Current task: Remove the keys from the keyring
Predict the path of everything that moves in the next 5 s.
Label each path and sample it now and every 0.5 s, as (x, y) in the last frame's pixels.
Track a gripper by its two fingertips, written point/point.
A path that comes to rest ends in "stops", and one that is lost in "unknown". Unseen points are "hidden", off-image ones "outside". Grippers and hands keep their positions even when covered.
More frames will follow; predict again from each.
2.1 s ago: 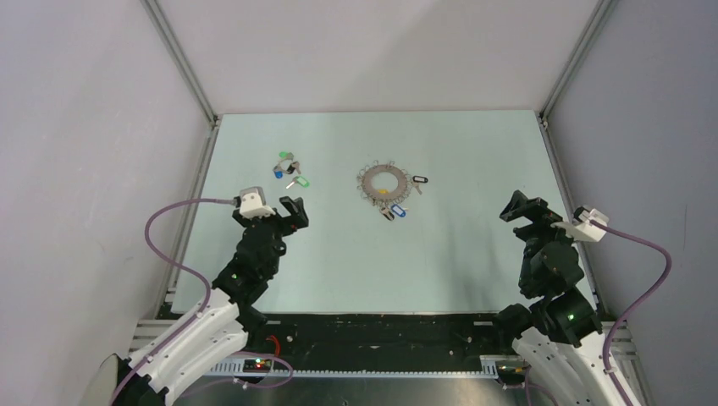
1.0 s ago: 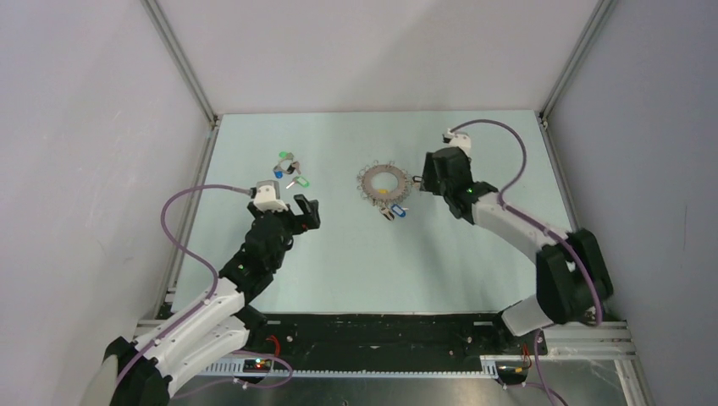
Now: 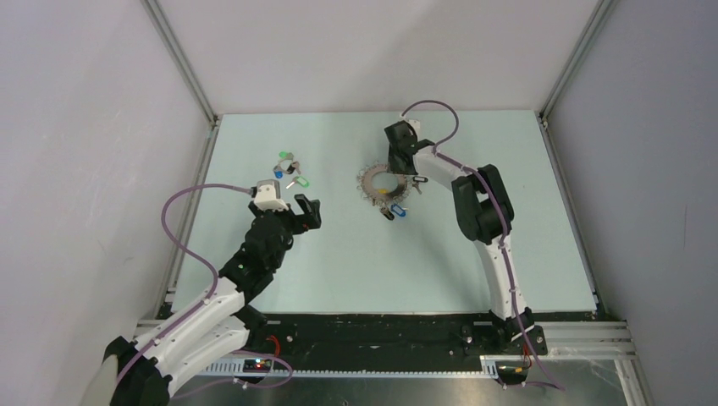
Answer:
large metal keyring with tagged keys: (385, 184) (391, 168) (404, 176) (405, 199) (402, 197) (401, 195) (404, 196) (404, 196) (404, 195) (402, 197) (399, 201)
robot's left gripper: (286, 205)/(317, 201) (287, 205)/(317, 201) (302, 204)/(331, 203) (331, 201)/(356, 210) (355, 201)/(374, 215) (370, 205)/(382, 220) (377, 221)/(387, 239) (387, 211)/(398, 230) (382, 198)/(396, 216) (380, 195)/(391, 208) (382, 198)/(382, 198)
robot's right gripper: (397, 169)/(409, 170) (408, 180)/(408, 180) (408, 179)/(408, 179) (404, 169)/(404, 169) (403, 168)/(403, 168) (408, 166)/(408, 166) (409, 165)/(409, 165) (407, 165)/(407, 165) (406, 165)/(406, 165) (402, 168)/(402, 168) (396, 174)/(396, 174)

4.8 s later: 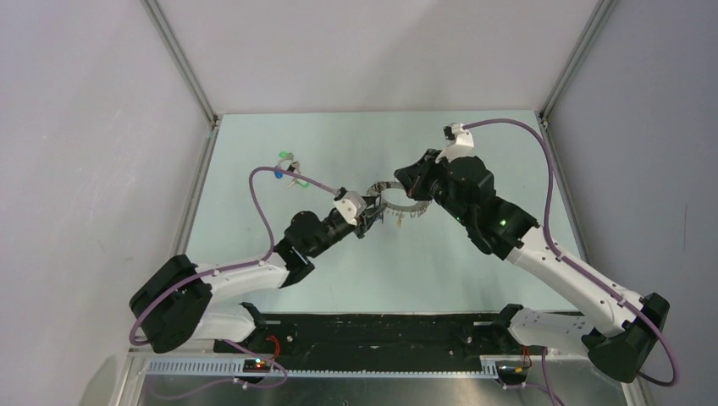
large metal keyring with tagged keys: (399, 200) (398, 203) (392, 220) (362, 218) (357, 218) (355, 223) (357, 232) (364, 247) (359, 244) (357, 240) (356, 246)
robot's left gripper: (381, 197)/(386, 202) (381, 199)/(381, 199) (385, 209)/(385, 209) (357, 200)/(357, 200) (345, 184)/(345, 184) (346, 208)/(346, 208) (354, 214)/(354, 214) stops
robot's right gripper: (397, 172)/(397, 172) (404, 177)/(404, 177) (411, 206)/(430, 198) (395, 211)/(406, 195) (389, 215)/(396, 197) (382, 214)/(385, 202) (367, 229)/(367, 220) (361, 230)/(361, 223) (358, 224)/(358, 224) (357, 227)/(358, 220) (353, 223)/(353, 221)

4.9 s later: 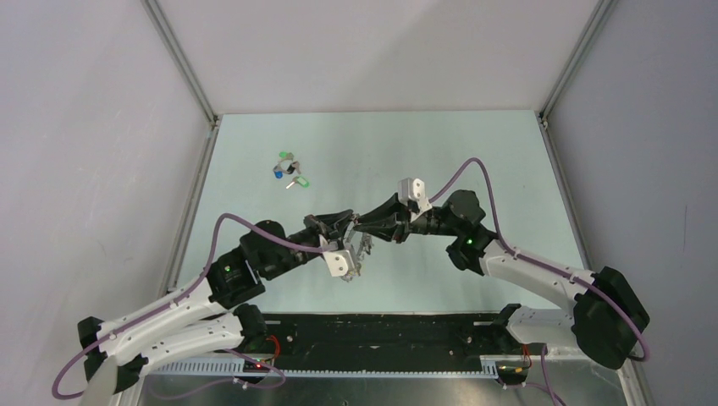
large metal keyring with tagged keys: (356, 248) (355, 229) (360, 238) (363, 245) (362, 247) (358, 246) (359, 238) (362, 240) (363, 241) (361, 243) (361, 249)
robot's right gripper: (353, 225)/(354, 221) (360, 223)/(360, 223) (364, 224)/(364, 224) (364, 218)/(364, 218) (365, 224)/(366, 215) (363, 223)/(364, 215) (355, 219)/(356, 214) (363, 217)/(363, 217) (366, 211)/(366, 211) (365, 216)/(365, 216) (363, 227)/(363, 227)

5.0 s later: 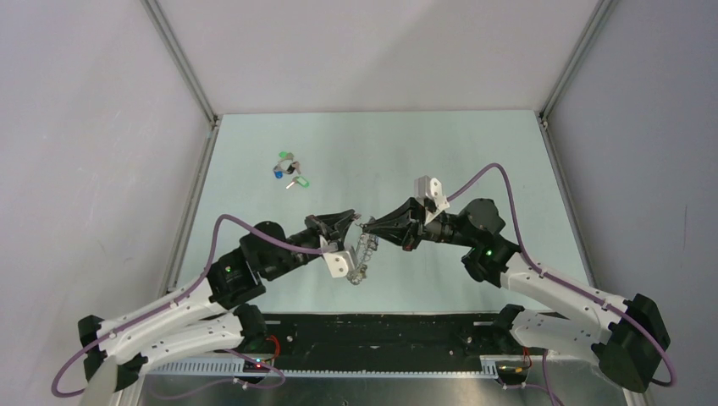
robot's right gripper: (363, 227)/(363, 227) (361, 247)/(362, 232) (369, 248)/(370, 233) (369, 235)/(371, 222) (363, 229)/(366, 216) (357, 231)/(361, 212) (352, 230)/(353, 220) (355, 227)/(355, 225) (358, 224)/(359, 222) (354, 224)/(356, 216) (356, 223)/(360, 212)

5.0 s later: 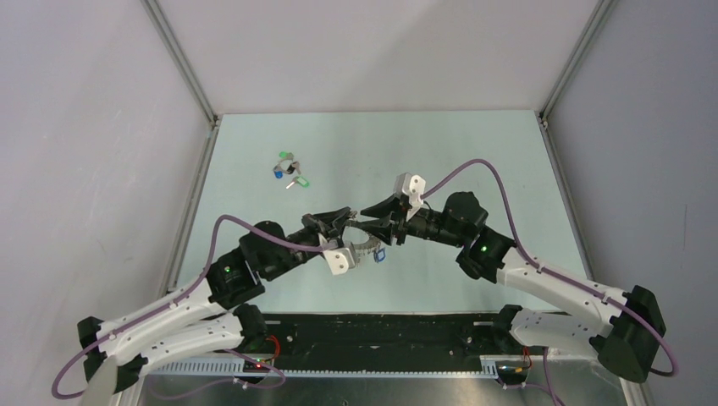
robot's right gripper: (357, 223)/(360, 212) (360, 219)/(365, 208) (355, 217)/(358, 212) (363, 216)/(363, 216) (362, 208)/(362, 208) (365, 206)/(365, 206) (366, 213)/(366, 213) (367, 218)/(367, 218) (359, 224)/(359, 224) (366, 228)/(368, 223) (366, 230)/(369, 221)

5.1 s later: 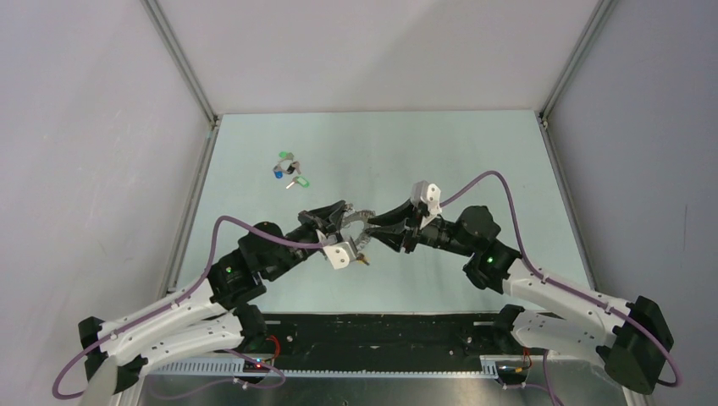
robot's right gripper: (365, 229)/(368, 220) (358, 220)/(361, 210) (352, 213)/(354, 205) (353, 210)/(353, 210) (360, 207)/(360, 207) (357, 206)/(357, 206) (357, 212)/(357, 212) (357, 215)/(357, 215) (353, 217)/(353, 217) stops

